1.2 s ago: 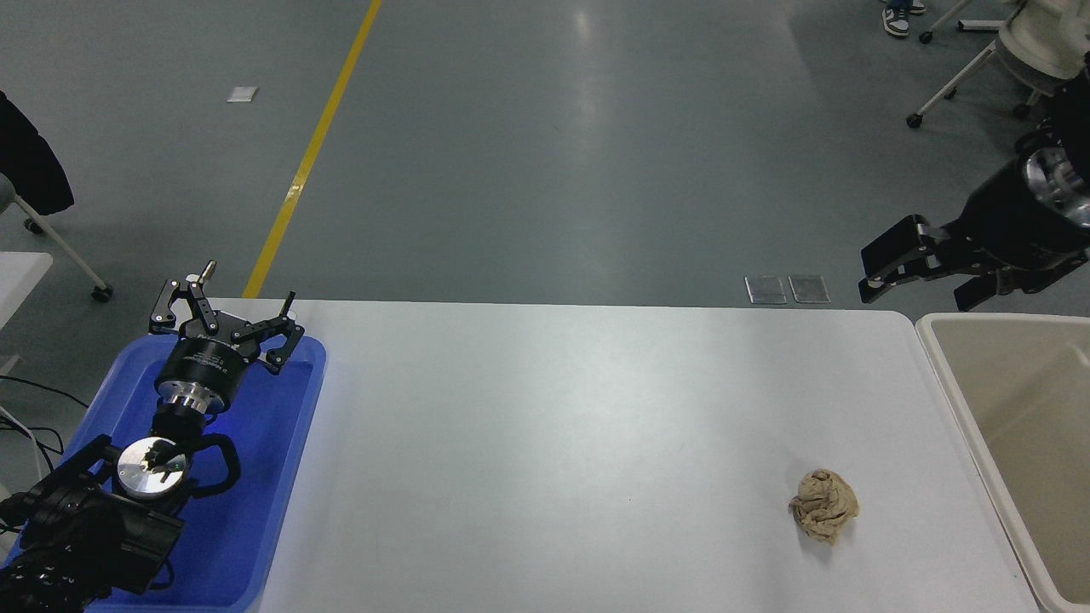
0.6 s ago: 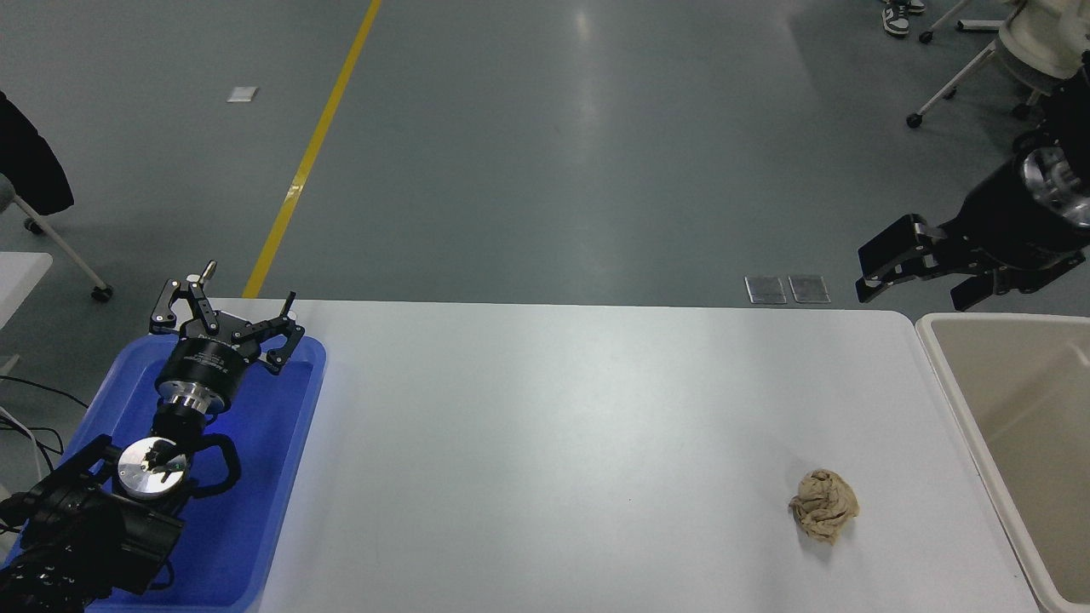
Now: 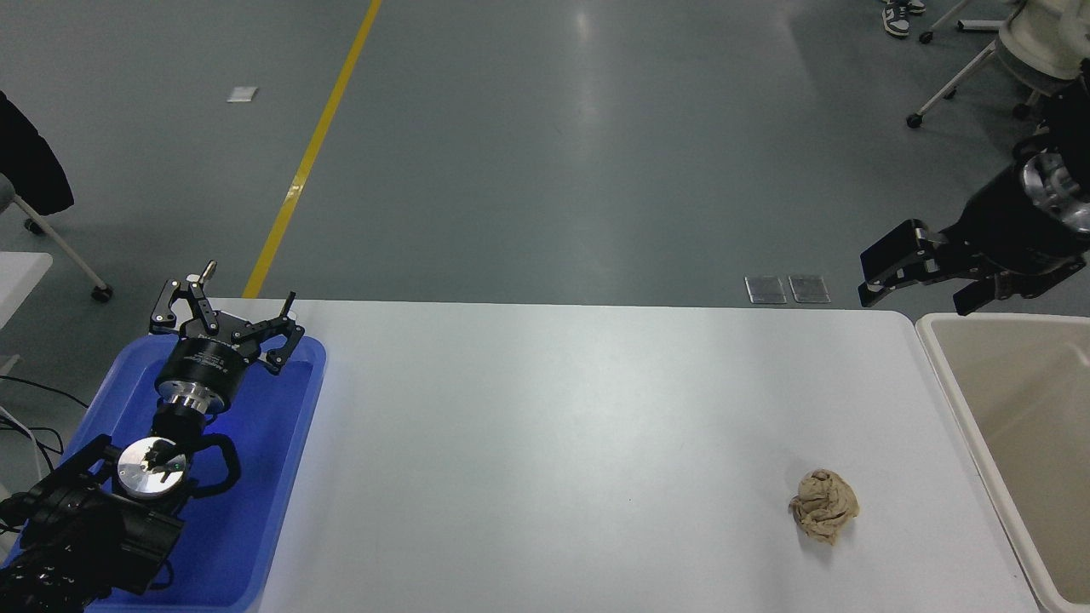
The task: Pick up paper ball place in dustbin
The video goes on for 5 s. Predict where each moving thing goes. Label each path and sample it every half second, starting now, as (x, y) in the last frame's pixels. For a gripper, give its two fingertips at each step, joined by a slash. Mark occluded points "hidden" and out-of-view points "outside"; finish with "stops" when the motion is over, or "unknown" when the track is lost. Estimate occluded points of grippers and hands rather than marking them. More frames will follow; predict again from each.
crumpled brown paper ball: (824, 506) (824, 506) (824, 506) (824, 506) (824, 506) (824, 506) (824, 506) (824, 506) (824, 507) (826, 513) (842, 481)
robot's right gripper: (867, 301)/(956, 310) (874, 302)/(963, 311) (881, 289)/(971, 299) (882, 286)/(972, 296) (861, 357)/(943, 370) (846, 427)/(922, 443) (819, 468)/(890, 487) (795, 491)/(863, 512) (795, 503)/(862, 524) (824, 518)/(824, 518) (844, 500)/(844, 500)

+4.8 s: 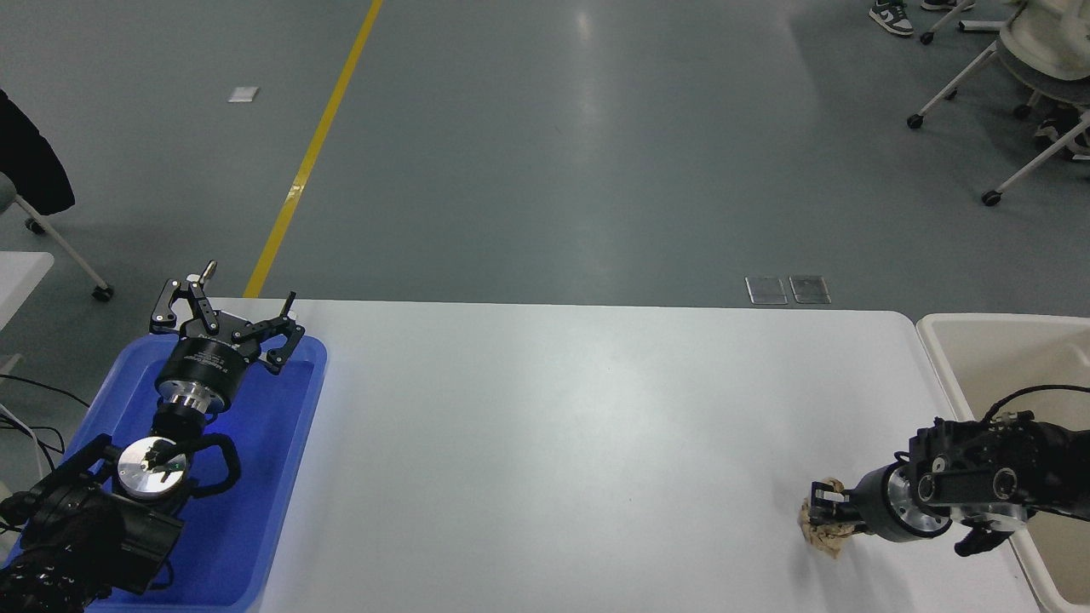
crumpled brown paper ball: (829, 518) (860, 430) (913, 316) (956, 261) (1016, 264) (1075, 312) hidden (1088, 410) (1088, 405) hidden hidden
robot's right gripper: (833, 524)/(833, 524) (863, 434)/(863, 434) (918, 320)/(918, 320) (960, 263)/(960, 263) (1028, 264)/(1028, 264) outside outside outside outside outside (997, 300)/(996, 364)

